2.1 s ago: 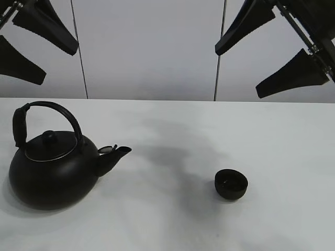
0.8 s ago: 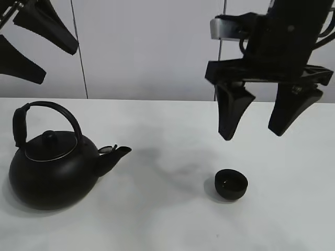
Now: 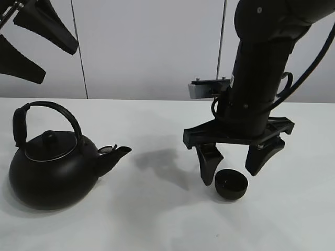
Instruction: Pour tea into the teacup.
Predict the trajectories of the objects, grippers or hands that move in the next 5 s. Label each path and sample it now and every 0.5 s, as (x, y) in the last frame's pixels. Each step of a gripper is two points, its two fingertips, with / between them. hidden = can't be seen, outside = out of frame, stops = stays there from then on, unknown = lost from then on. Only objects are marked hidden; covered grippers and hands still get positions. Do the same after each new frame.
small black teacup: (231, 185) (231, 185) (231, 185) (229, 180) (227, 175) (201, 173) (161, 173) (161, 189) stops
right gripper: (208, 184)/(252, 174) (206, 191)/(250, 182) (206, 190)/(247, 184) (208, 189)/(246, 184) (210, 189)/(244, 184) (187, 190)/(219, 183) (146, 191)/(179, 183) (147, 207)/(180, 198) (147, 207)/(179, 197) (144, 205)/(184, 193) outside

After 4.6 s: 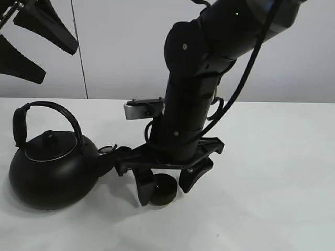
left gripper: (75, 51)/(42, 79) (75, 51)/(42, 79) (75, 51)/(42, 79) (75, 51)/(42, 79) (75, 51)/(42, 79) (75, 51)/(42, 79) (75, 51)/(42, 79) (75, 51)/(42, 79) (75, 49)/(42, 77) (68, 21)/(38, 41) (62, 0)/(35, 14)

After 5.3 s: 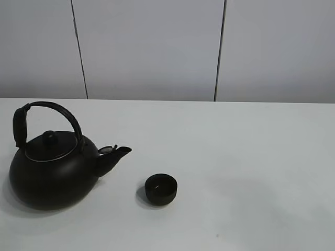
left gripper: outside outside (8, 90)/(21, 99) (26, 117)/(34, 123) (24, 118)/(38, 130) (24, 115)/(37, 126) (24, 115)/(36, 124) (23, 114)/(35, 122) (26, 114)/(38, 122) (30, 117)/(36, 121) (28, 116)/(34, 120)

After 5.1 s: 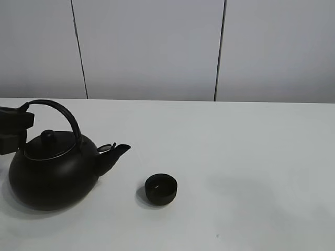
black teapot: (58, 164) (68, 146) (79, 129) (99, 114) (104, 115) (97, 125) (95, 131) (93, 135) stops
left gripper: (28, 116)/(33, 120) (41, 96)/(47, 100) (55, 76)/(61, 81) (79, 60)/(84, 64) (84, 60)/(90, 64) (81, 70)/(86, 73) (80, 76)/(85, 80) (79, 79)/(84, 84) stops

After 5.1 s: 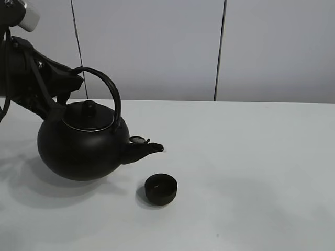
black teapot: (90, 135) (89, 135) (89, 135) (89, 135) (92, 133) (98, 118) (67, 125) (36, 166) (23, 177) (26, 176) (30, 177)
left gripper: (77, 79)/(82, 84) (77, 79)/(82, 84) (77, 79)/(82, 84) (77, 79)/(82, 84) (76, 78)/(81, 82) (73, 66)/(79, 70) (35, 74)/(41, 77) (7, 110)/(11, 114) (0, 120)/(1, 125) (0, 122)/(1, 127) (0, 124)/(4, 130)

